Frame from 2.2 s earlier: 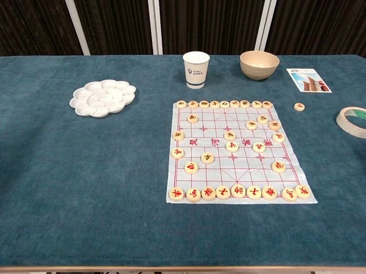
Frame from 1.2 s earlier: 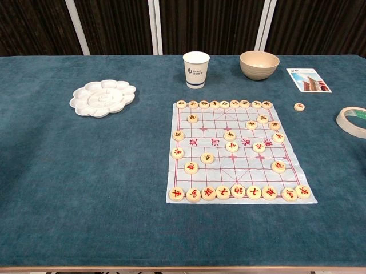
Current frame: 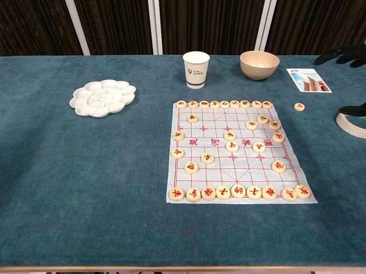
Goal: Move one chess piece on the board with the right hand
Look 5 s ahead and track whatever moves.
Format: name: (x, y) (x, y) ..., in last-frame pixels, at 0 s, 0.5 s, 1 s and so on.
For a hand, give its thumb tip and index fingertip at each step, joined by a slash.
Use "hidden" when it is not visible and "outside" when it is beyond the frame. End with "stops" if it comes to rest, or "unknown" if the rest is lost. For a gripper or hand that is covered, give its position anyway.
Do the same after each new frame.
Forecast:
robot hand: (340, 110)/(315, 63) (274, 121)/(254, 88) (244, 134)/(230, 109) (241, 148)/(229, 126) (240, 152)/(229, 133) (240, 154)/(230, 136) (239, 155)/(231, 138) (237, 154)/(231, 140) (236, 155)/(230, 142) stops

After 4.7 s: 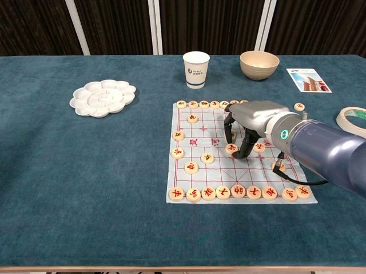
round wooden chess piece with red character: (232, 149) (230, 149) (230, 134) (230, 128) (230, 126) (229, 130) stops
robot hand: (234, 155)/(230, 143) (233, 155)/(229, 143) (233, 140)/(229, 128) (233, 133)/(229, 122) (232, 132)/(229, 121) (230, 135)/(228, 124) (232, 136)/(229, 126) (231, 136)/(228, 126) (231, 137)/(229, 127) (232, 137)/(228, 126) (229, 132)/(222, 116)

